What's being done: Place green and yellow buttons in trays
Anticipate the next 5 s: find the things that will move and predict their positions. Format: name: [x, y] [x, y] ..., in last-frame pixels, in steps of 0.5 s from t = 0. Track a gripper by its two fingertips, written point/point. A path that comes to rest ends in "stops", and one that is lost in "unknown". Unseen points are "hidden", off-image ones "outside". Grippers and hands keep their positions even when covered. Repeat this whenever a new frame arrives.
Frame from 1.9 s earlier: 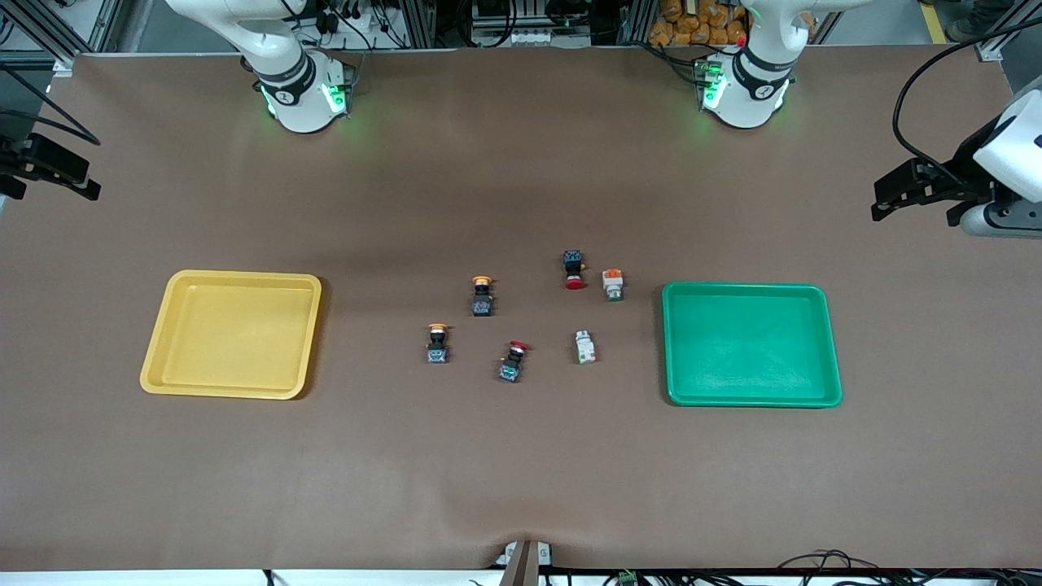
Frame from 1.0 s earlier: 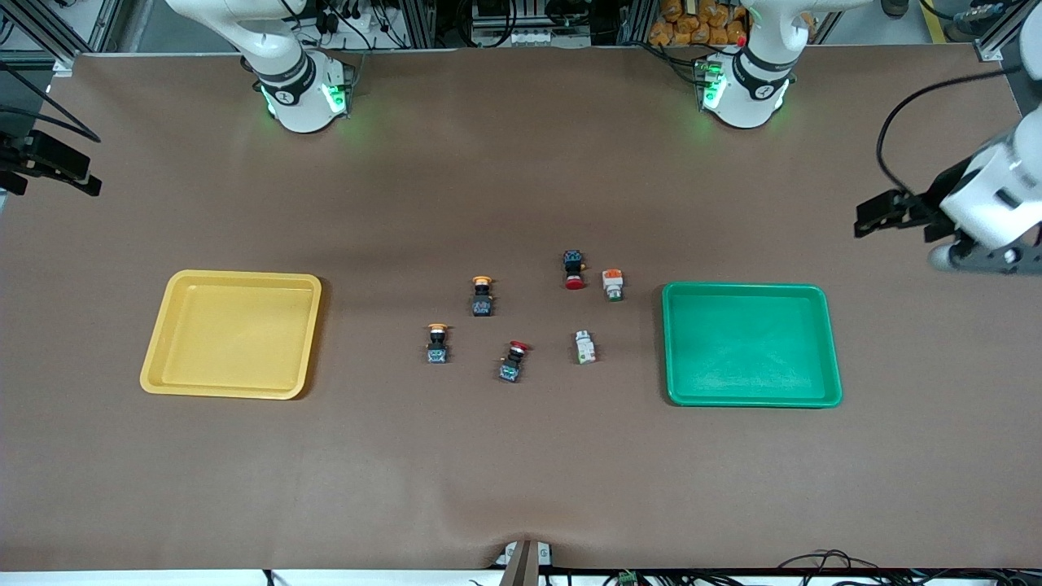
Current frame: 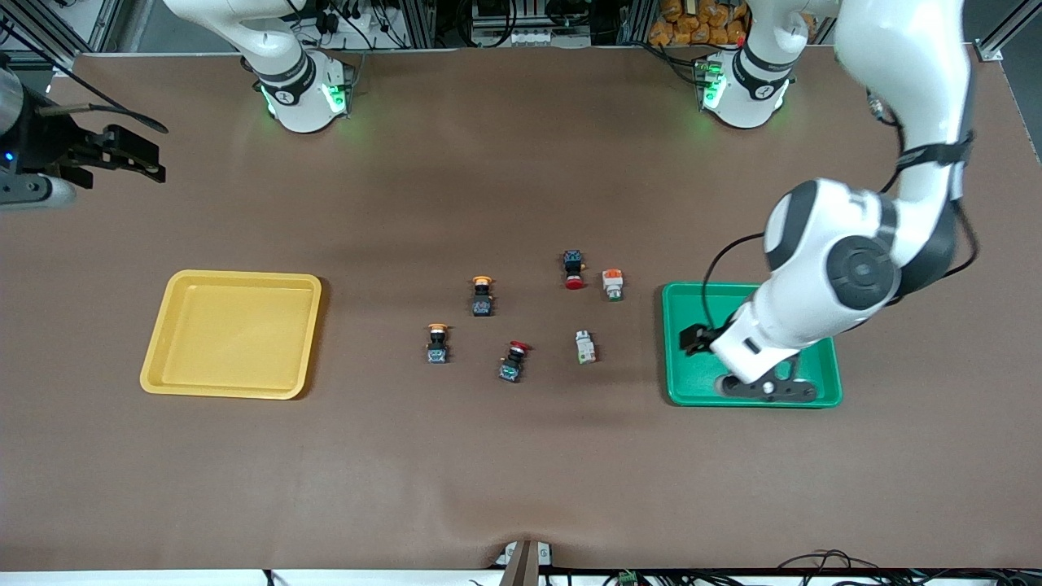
yellow-capped black button: [436, 343] [436, 343] [436, 343] [436, 343] [436, 343] [436, 343] [417, 344] [384, 346] [351, 348] [289, 346] [208, 342]
white button with green cap: [584, 347] hidden hidden hidden hidden hidden hidden hidden [698, 342] stops
robot's left gripper: [689, 353]/[742, 357] [602, 377]/[650, 379] [562, 372]/[607, 372] [565, 370]/[605, 369] [568, 360]/[602, 358] [580, 359]/[595, 358] [656, 355]/[672, 353] [699, 354]/[715, 352] [691, 356]/[708, 354] [674, 357]/[718, 354] [605, 325]/[650, 321]
robot's right gripper: [95, 182]/[162, 176] [173, 239]/[235, 227] [285, 303]/[337, 288] [353, 353]/[398, 340] [380, 352]/[423, 344] [413, 352]/[455, 347] [414, 351]/[454, 346] [426, 350]/[445, 348] [379, 355]/[399, 354] [269, 351]/[289, 352] [183, 338]/[201, 336]

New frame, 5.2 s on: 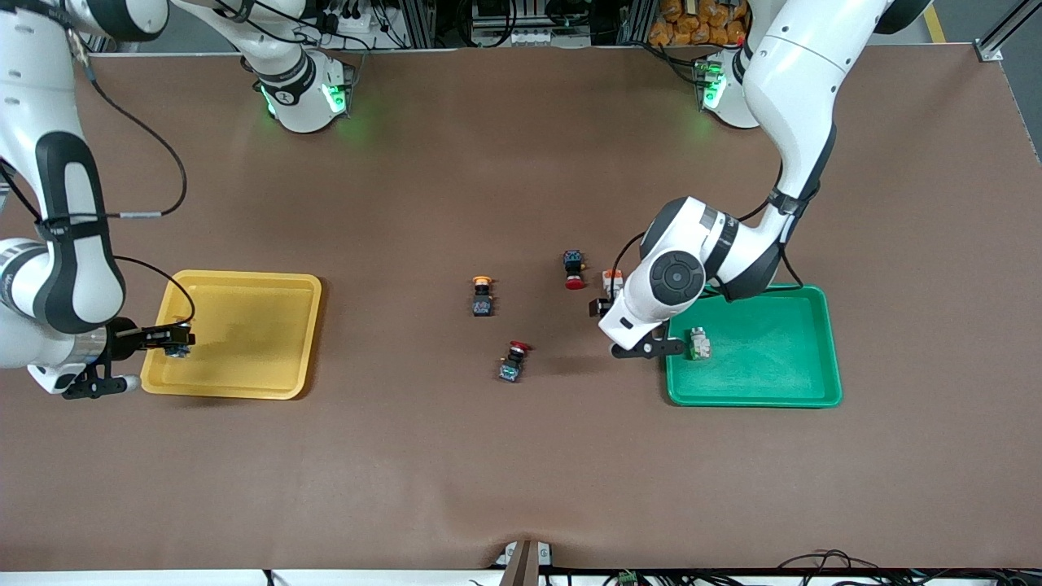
yellow-capped black button: [177, 340] [186, 343] [194, 347] stops
yellow-capped black button: [482, 296] [482, 296] [482, 296] [482, 296] [482, 296] [482, 296] [481, 296] [462, 299] [443, 302] [422, 305] [370, 319]
white button with orange end: [612, 283] hidden hidden hidden hidden hidden [768, 353] stops
robot's left gripper: [603, 314]/[646, 311] [586, 288]/[627, 286] [594, 284]/[634, 282] [604, 284]/[622, 283] [676, 304]/[696, 302] [756, 342]/[775, 342] [757, 352]/[777, 352] [757, 358]/[800, 356] [774, 351]/[824, 351] [799, 304]/[856, 303] [830, 225]/[894, 228]
robot's right gripper: [173, 342]/[191, 339] [172, 346]/[196, 341] [165, 342]/[201, 332] [195, 327]/[230, 310] [286, 299]/[317, 295] [402, 297]/[442, 293] [460, 287]/[501, 286] [454, 302]/[492, 303] [468, 307]/[486, 307] [410, 318]/[430, 320] [302, 341]/[323, 339]

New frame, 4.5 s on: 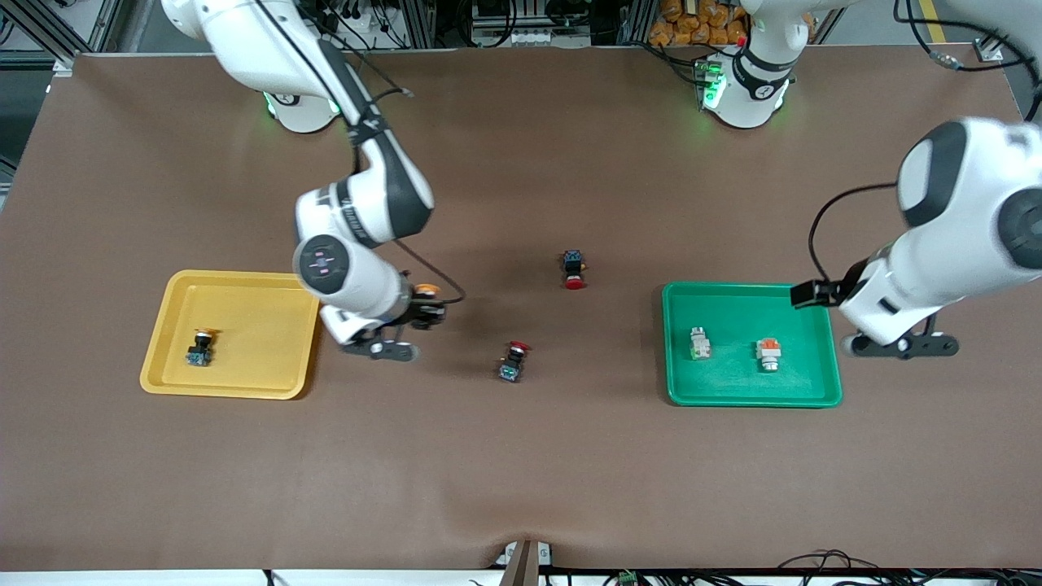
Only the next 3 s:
yellow-capped black button: [425, 304] [372, 319] [319, 333] [267, 347] stops
robot's left gripper: [799, 306]/[856, 305] [829, 228]/[892, 231] [837, 186]/[905, 189] [860, 179]/[928, 181] [847, 197]/[914, 202] [854, 198]/[922, 202] [856, 199]/[923, 202]
robot's right gripper: [415, 317]/[435, 319] [307, 340]/[328, 338] [237, 345]/[258, 341] [196, 337]/[244, 326] [107, 280]/[165, 269] [65, 194]/[132, 188] [46, 185]/[112, 182]

